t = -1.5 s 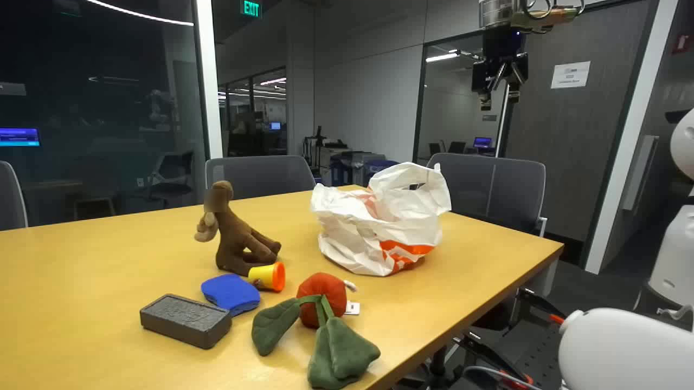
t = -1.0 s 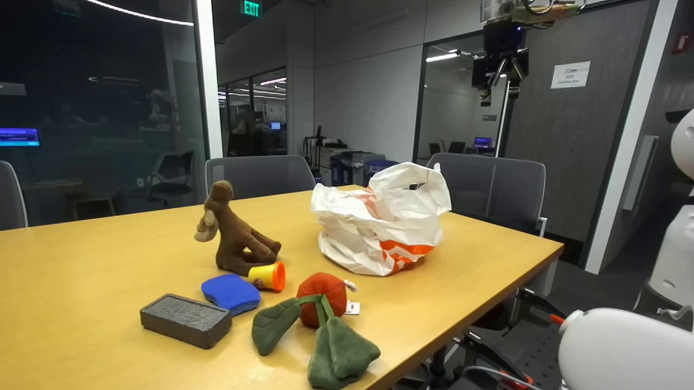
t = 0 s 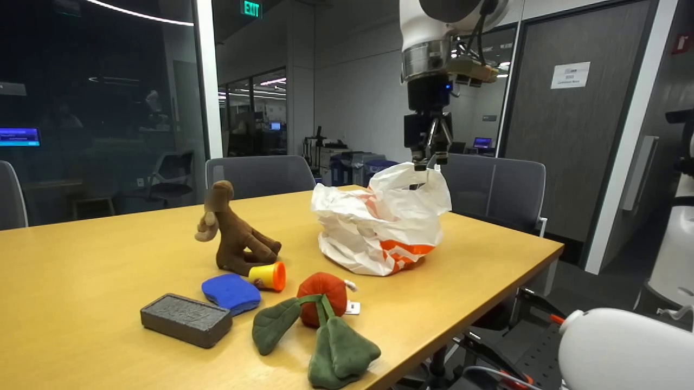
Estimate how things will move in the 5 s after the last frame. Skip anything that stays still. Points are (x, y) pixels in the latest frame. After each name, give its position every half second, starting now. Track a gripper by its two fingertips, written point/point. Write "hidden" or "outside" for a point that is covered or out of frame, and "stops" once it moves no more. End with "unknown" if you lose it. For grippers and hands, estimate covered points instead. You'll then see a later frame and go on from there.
red plush radish with green leaves: (320, 327) (320, 327) (320, 327) (317, 329) (316, 321) (320, 285) (323, 248) (325, 173) (338, 141) (369, 147) (394, 181)
gripper: (442, 163)/(423, 169) (408, 192)/(395, 205) (358, 234)/(350, 259) (335, 282)/(338, 314) (325, 305)/(330, 330) (329, 302)/(330, 307) (339, 260)/(339, 260) (339, 152)/(339, 152) (344, 134)/(344, 134) (380, 139)/(380, 139) (408, 178)/(408, 178)

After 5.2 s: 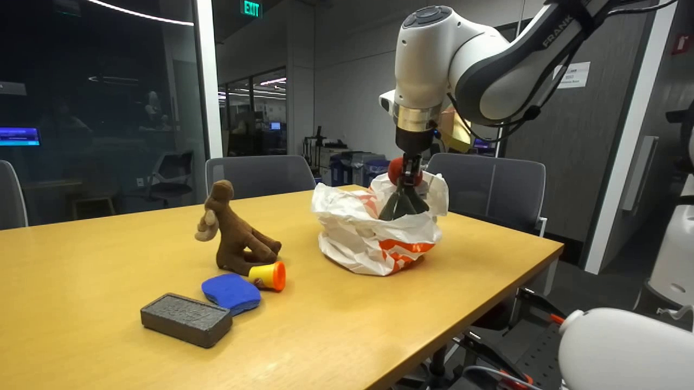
gripper: (408, 185)/(408, 185) (398, 211)/(398, 211) (391, 212)/(388, 221) (373, 162)/(366, 175) (346, 166)/(344, 180) (309, 190)/(306, 213) (307, 191)/(301, 214) (272, 184)/(261, 206) (241, 186)/(229, 210) (229, 201)/(218, 225) (231, 221)/(222, 242)

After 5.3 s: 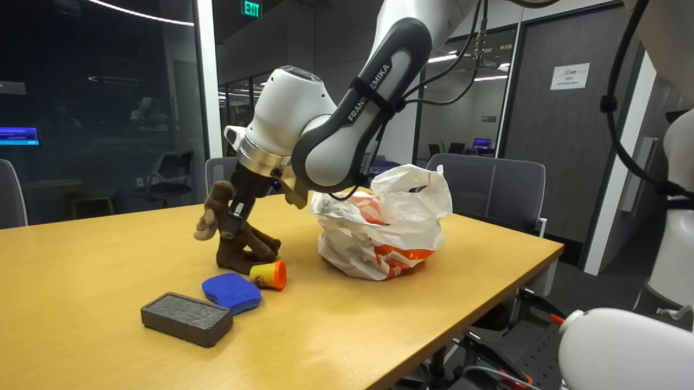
brown plush animal: (235, 234) (228, 218) (245, 118) (324, 70) (372, 148) (380, 174) (382, 192) (374, 200) (373, 203) (372, 205) (374, 209)
gripper: (230, 227)/(225, 239) (222, 217)/(220, 220) (237, 112)/(234, 115) (324, 67)/(321, 70) (367, 145)/(363, 149) (399, 173)/(397, 177) (385, 183)/(383, 186) (362, 202)/(359, 204) (366, 203)/(363, 207) (365, 196)/(352, 208) (363, 167)/(352, 187)

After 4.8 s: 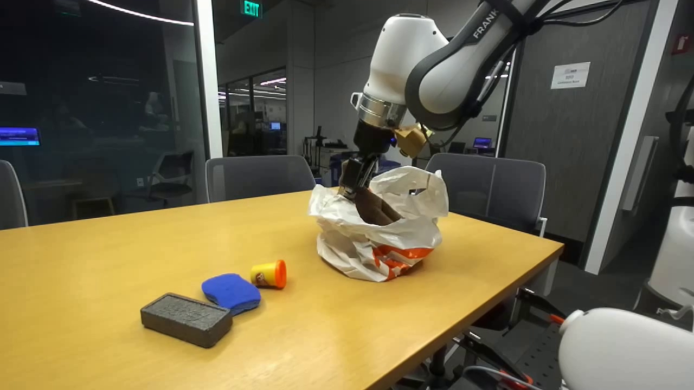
brown plush animal: (372, 207) (378, 211) (375, 214) (372, 216) (372, 216) (371, 218) (370, 220) stops
yellow tub with orange lid: (269, 274) (269, 274) (269, 274) (269, 274) (269, 274) (269, 274) (270, 274) (265, 261) (277, 165) (340, 158) (373, 181)
gripper: (362, 184)/(348, 199) (347, 141)/(337, 163) (307, 156)/(295, 172) (296, 217)/(292, 239) (284, 232)/(282, 257) (279, 250)/(276, 275) (277, 268)/(273, 288) (272, 263)/(268, 277) (276, 164)/(268, 174) (353, 146)/(344, 154) (384, 191)/(374, 201)

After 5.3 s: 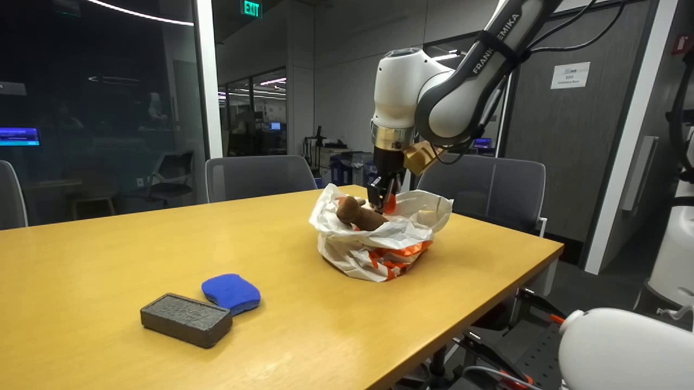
dark grey foam block: (186, 320) (186, 320) (186, 320) (186, 320) (186, 320) (187, 318) (188, 316) (186, 314) (178, 302) (182, 236) (197, 177)
gripper: (389, 203)/(379, 212) (388, 198)/(372, 212) (344, 174)/(323, 185) (291, 206)/(270, 218) (259, 260)/(242, 279) (261, 294)/(257, 328) (232, 288)/(214, 323) (223, 300)/(197, 337) (215, 305)/(198, 327) (204, 289)/(185, 308) (227, 167)/(210, 175)

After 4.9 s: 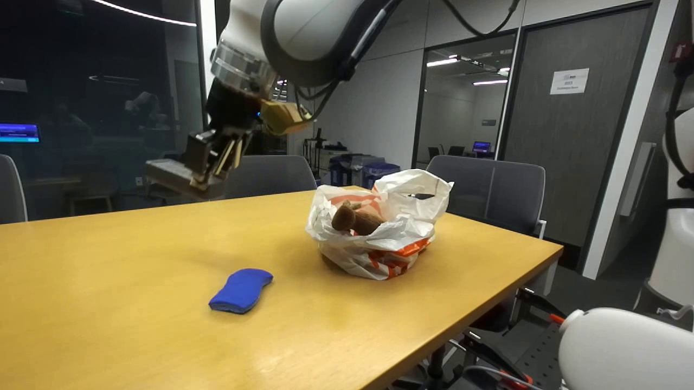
dark grey foam block: (185, 179) (276, 167) (367, 156) (384, 194) (387, 207) (389, 221) stops
gripper: (217, 181)/(198, 190) (310, 139)/(298, 149) (384, 152)/(373, 165) (402, 188)/(393, 202) (408, 199)/(398, 218) (385, 194)/(369, 213) (328, 194)/(311, 211) (293, 241)/(290, 269) (259, 268)/(272, 301) (242, 271)/(267, 304) (227, 280)/(256, 313)

